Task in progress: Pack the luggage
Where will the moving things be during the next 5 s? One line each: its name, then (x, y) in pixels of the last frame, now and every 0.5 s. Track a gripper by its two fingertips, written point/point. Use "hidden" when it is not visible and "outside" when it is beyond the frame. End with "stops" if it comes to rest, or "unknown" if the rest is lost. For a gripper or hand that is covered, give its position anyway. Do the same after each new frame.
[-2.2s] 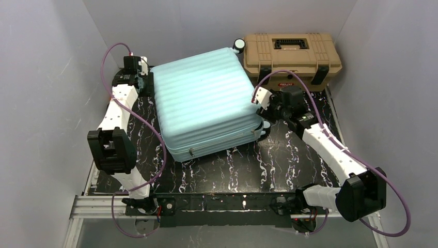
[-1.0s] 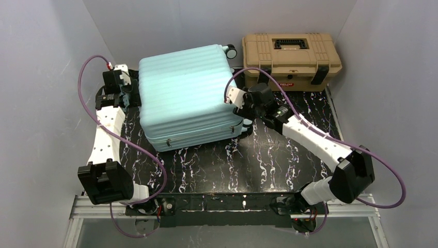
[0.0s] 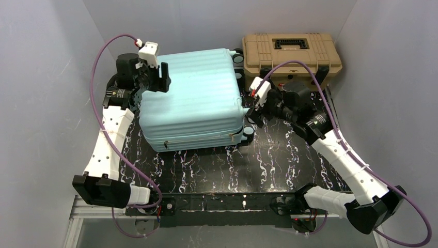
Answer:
light blue hard-shell suitcase: (192, 100) (192, 100) (192, 100) (192, 100) (192, 100) (191, 99) (185, 100) (179, 102) (173, 104) stops
left gripper: (164, 63)/(151, 66) (147, 59)/(135, 62) (129, 54)/(118, 58) (122, 56)/(111, 60) (130, 67)/(122, 70) (133, 77)/(126, 80) (126, 83)/(118, 87) (119, 83)/(110, 87) (113, 82)/(102, 86) (149, 55)/(135, 58) (114, 51)/(102, 56)
right gripper: (249, 119)/(256, 113) (250, 125)/(255, 118) (251, 130)/(254, 123) (249, 123)/(251, 116) (242, 95)/(244, 88) (238, 80)/(238, 73) (228, 78)/(229, 71) (237, 83)/(241, 72) (251, 88)/(258, 74) (241, 144)/(255, 142) (240, 123)/(247, 117)

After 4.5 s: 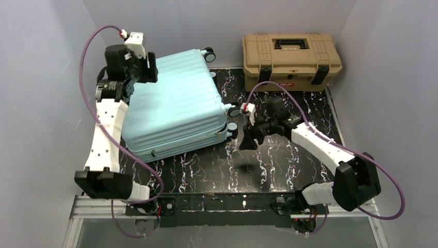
left gripper: (151, 53)/(138, 56) (111, 51)/(100, 56) (99, 58)/(89, 63) (105, 71)/(97, 75) (111, 80)/(104, 83) (113, 71)/(105, 74) stops
right gripper: (240, 148)/(255, 147) (240, 121)/(246, 115) (236, 112)/(238, 104) (228, 115)/(230, 107) (222, 119)/(223, 111) (224, 125)/(225, 116) (237, 73)/(237, 35) (226, 72)/(226, 50) (217, 73)/(217, 46) stops

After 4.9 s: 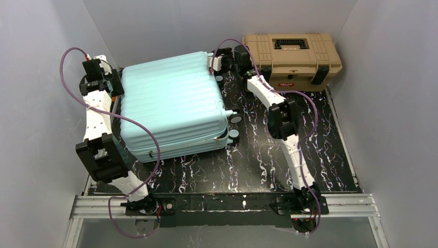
light blue hard-shell suitcase: (174, 106) (174, 105) (174, 105) (173, 101) (189, 103) (188, 104) stops
left gripper: (114, 70)/(106, 74) (113, 71)/(105, 75) (112, 72)/(104, 77) (110, 77)/(103, 81) (131, 73)/(123, 76) (129, 72)/(121, 75) (127, 71)/(118, 75) (132, 68)/(121, 71) (145, 64)/(132, 67) (158, 67)/(146, 69) (164, 68)/(152, 70)
right gripper: (215, 73)/(217, 50) (214, 69)/(216, 50) (213, 66)/(216, 49) (211, 54)/(215, 42) (225, 58)/(228, 45) (224, 56)/(235, 35) (232, 45)/(247, 20) (255, 76)/(269, 59) (258, 122)/(263, 116) (243, 127)/(247, 122) (237, 139)/(248, 142)

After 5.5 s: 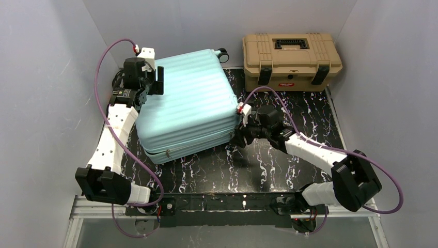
left gripper: (161, 66)/(149, 68) (161, 63)/(148, 65) (161, 63)/(148, 65) (163, 64)/(150, 67) (195, 103)/(185, 86) (201, 112)/(194, 97) (203, 114)/(197, 101) (203, 113)/(197, 101) (201, 111)/(197, 100) (205, 103)/(202, 91) (234, 57)/(220, 51)
right gripper: (231, 141)/(241, 145) (230, 139)/(237, 142) (229, 138)/(235, 140) (230, 136)/(234, 138) (235, 130)/(239, 132) (242, 126)/(245, 128) (245, 122)/(247, 125) (247, 116)/(250, 119) (248, 109)/(250, 111) stops

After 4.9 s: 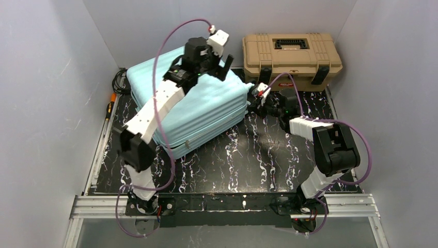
light blue hard-shell suitcase: (187, 98) (187, 98) (186, 99) (186, 100) (184, 106) (183, 110) stops
left gripper: (231, 56)/(218, 52) (255, 60)/(231, 40) (257, 73)/(240, 58) (258, 86)/(246, 74) (256, 103)/(247, 92) (247, 113)/(242, 104) (232, 115)/(226, 105) (201, 109)/(192, 101) (170, 102)/(157, 97) (129, 103)/(120, 101) (115, 122)/(107, 125)
right gripper: (248, 106)/(250, 109) (248, 107)/(250, 110) (247, 109)/(250, 112) (246, 112)/(249, 115) (247, 116)/(249, 119) (247, 110)/(249, 113) (241, 99)/(244, 102) (235, 91)/(238, 94) (228, 83)/(232, 85) (236, 87)/(241, 89) (246, 89)/(254, 95)

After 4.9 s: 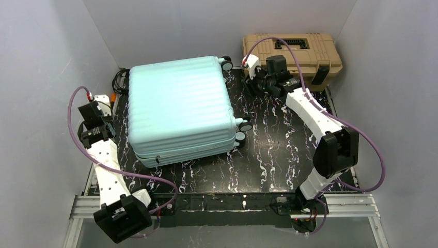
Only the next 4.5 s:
light blue hard-shell suitcase: (183, 111) (183, 111) (183, 111) (186, 110) (193, 106) (185, 110) (181, 112) (179, 113) (177, 115) (179, 117)
left gripper: (114, 121)/(105, 124) (122, 128)/(115, 131) (127, 122)/(121, 125) (133, 109)/(129, 111) (143, 87)/(138, 87) (126, 81)/(119, 82) (125, 74)/(117, 75) (131, 64)/(122, 66) (137, 55)/(128, 56) (140, 49)/(130, 51)
right gripper: (246, 88)/(254, 94) (244, 98)/(253, 105) (245, 106)/(252, 112) (246, 113)/(252, 117) (247, 118)/(252, 121) (235, 128)/(242, 132) (220, 137)/(230, 140) (206, 146)/(218, 146) (193, 155)/(206, 152) (230, 128)/(242, 127)

